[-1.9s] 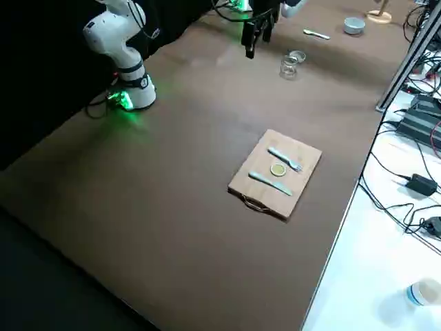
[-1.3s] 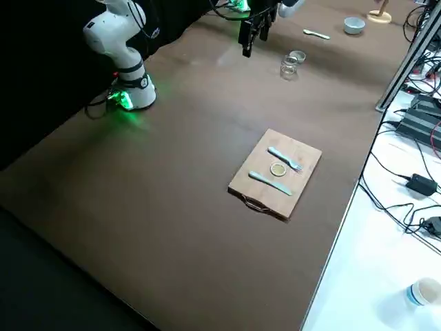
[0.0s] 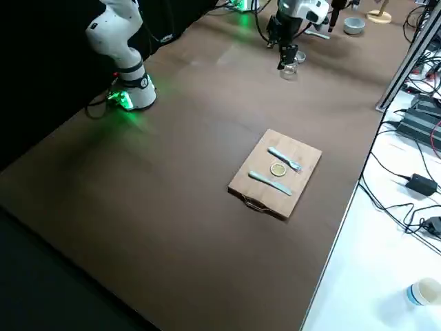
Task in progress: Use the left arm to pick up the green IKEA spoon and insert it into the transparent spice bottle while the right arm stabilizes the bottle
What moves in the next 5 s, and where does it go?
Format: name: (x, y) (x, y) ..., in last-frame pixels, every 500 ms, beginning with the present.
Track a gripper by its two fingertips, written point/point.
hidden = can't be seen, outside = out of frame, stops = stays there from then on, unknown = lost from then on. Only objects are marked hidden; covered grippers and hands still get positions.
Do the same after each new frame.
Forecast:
light green plastic spoon: (316, 34) hidden hidden hidden (324, 28) (322, 29) (321, 29) (319, 27) (317, 24) stops
left gripper: (280, 68)/(270, 48) (289, 76)/(272, 56) (292, 76)/(273, 59) (294, 73)/(274, 58) (295, 69)/(275, 57) (296, 71)/(276, 60) (296, 73)/(277, 63) (295, 73)/(278, 64) (295, 73)/(280, 64) stops
right gripper: (329, 32)/(331, 21) (324, 36)/(326, 29) (324, 36)/(326, 31) (327, 34)/(328, 30) (330, 32)/(330, 29) (328, 32)/(329, 29) (325, 33)/(327, 30) (323, 31)/(324, 28) (320, 28)/(323, 25) (318, 26)/(321, 22) (321, 24)/(322, 21)

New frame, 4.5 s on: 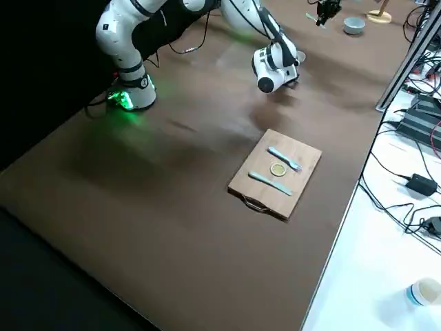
light green plastic spoon: (316, 21) (318, 20) (320, 20) (319, 25) (316, 34) (310, 37) (302, 37) (297, 36) (295, 36) (294, 43) (293, 50)
right gripper: (318, 26)/(320, 22) (321, 24)/(322, 21) (324, 23)/(323, 20) (324, 26)/(322, 22) (321, 31)/(318, 26) (315, 33)/(312, 28) (305, 33)/(304, 28) (299, 33)/(298, 28) (298, 34)/(297, 29) (297, 39)/(295, 33) (298, 42)/(295, 36)

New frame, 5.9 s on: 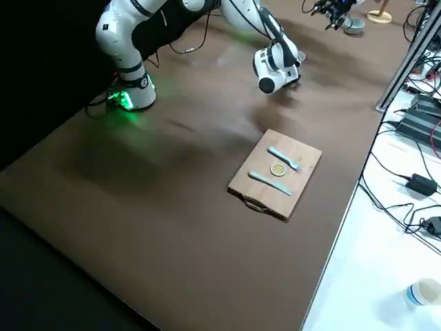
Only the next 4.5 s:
left gripper: (298, 74)/(278, 63) (299, 73)/(279, 62) (301, 73)/(280, 61) (307, 78)/(285, 64) (312, 85)/(290, 67) (310, 86)/(292, 66) (298, 79)/(292, 59) (286, 72)/(292, 52) (272, 67)/(284, 49) (259, 62)/(276, 46)

